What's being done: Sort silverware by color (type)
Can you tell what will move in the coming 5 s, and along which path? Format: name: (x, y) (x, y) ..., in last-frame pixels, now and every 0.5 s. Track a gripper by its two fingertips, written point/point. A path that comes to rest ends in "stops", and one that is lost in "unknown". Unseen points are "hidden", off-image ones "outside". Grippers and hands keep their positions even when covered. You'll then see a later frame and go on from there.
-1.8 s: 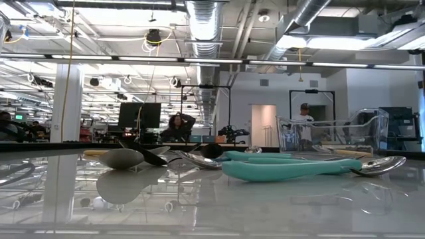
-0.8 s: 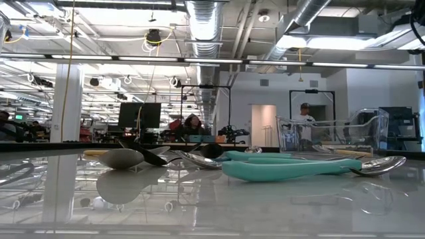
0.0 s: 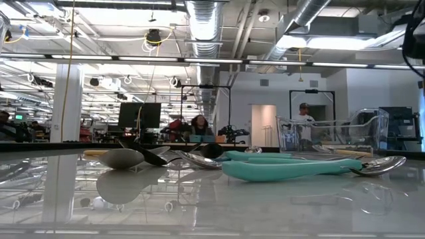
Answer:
robot's right gripper: outside outside outside outside outside (285, 26)/(287, 36) (281, 2)/(279, 14) (299, 7)/(296, 21) (292, 6)/(290, 18) (286, 8)/(285, 20) (285, 8)/(284, 21)

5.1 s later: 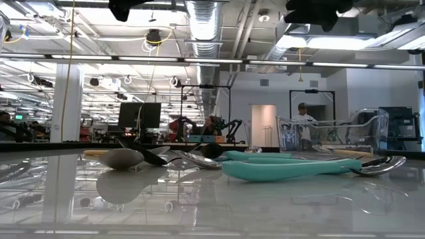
robot's left gripper: outside outside (159, 10)/outside (156, 27)/(154, 16) (155, 33)/(153, 22) (153, 40)/(153, 30) (153, 40)/(154, 29) (154, 37)/(155, 26) stops
robot's right gripper: (284, 8)/(283, 20) (283, 3)/(282, 17) (274, 33)/(276, 41) (266, 63)/(271, 68) (263, 73)/(271, 78) (252, 96)/(267, 103) (233, 122)/(251, 127) (238, 138)/(257, 140) (240, 143)/(259, 145) (236, 141)/(256, 144) (233, 157)/(253, 159)

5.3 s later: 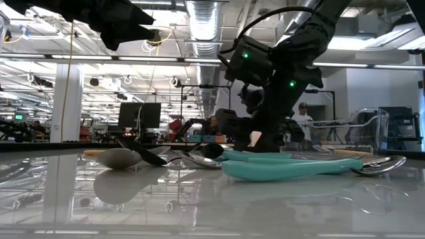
wooden-handled metal utensil: (248, 152) (247, 152) (245, 144) (243, 128) (249, 100) (269, 80) (293, 68) (314, 72) (324, 90) (325, 99) (322, 101)
robot's right gripper: (236, 159)/(253, 160) (243, 161)/(249, 161) (239, 150)/(245, 149) (237, 130)/(243, 130) (241, 96)/(246, 97) (264, 82)/(268, 82) (288, 70)/(292, 70) (314, 68)/(318, 69) (318, 91)/(323, 92) (318, 99)/(322, 100) (316, 100)/(320, 101)

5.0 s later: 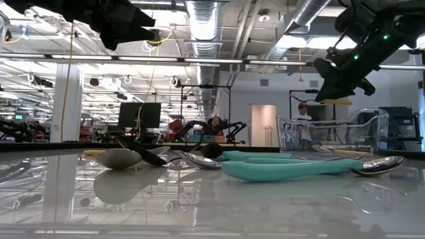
wooden-handled metal utensil: (322, 101) (322, 101) (322, 101) (321, 102) (323, 106) (326, 113) (329, 118) (331, 125) (333, 129) (338, 135) (342, 148)
robot's right gripper: (316, 100)/(320, 101) (315, 101)/(319, 102) (315, 101)/(319, 103) (315, 101)/(319, 103) (316, 103)/(320, 104) (320, 115)/(324, 116) (322, 117)/(326, 118) (324, 128)/(328, 128) (325, 131)/(329, 132) (331, 134)/(336, 136) (330, 134)/(339, 135)

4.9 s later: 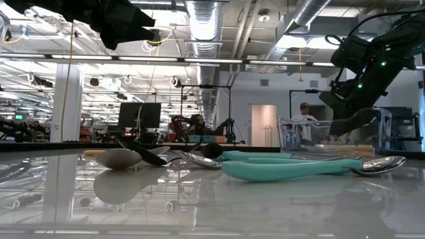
robot's left gripper: (154, 36)/(156, 26) (154, 36)/(156, 26) (154, 36)/(156, 26) (156, 25)/(158, 12) outside outside (121, 1)/outside (120, 3)/outside outside outside (104, 5)/outside
robot's right gripper: (330, 134)/(338, 135) (325, 130)/(334, 132) (309, 104)/(317, 108) (295, 33)/(300, 40) (339, 2)/(341, 12) outside/(379, 11) (346, 27)/(343, 40) outside outside/(337, 13) outside/(318, 13) (305, 19)/(301, 35)

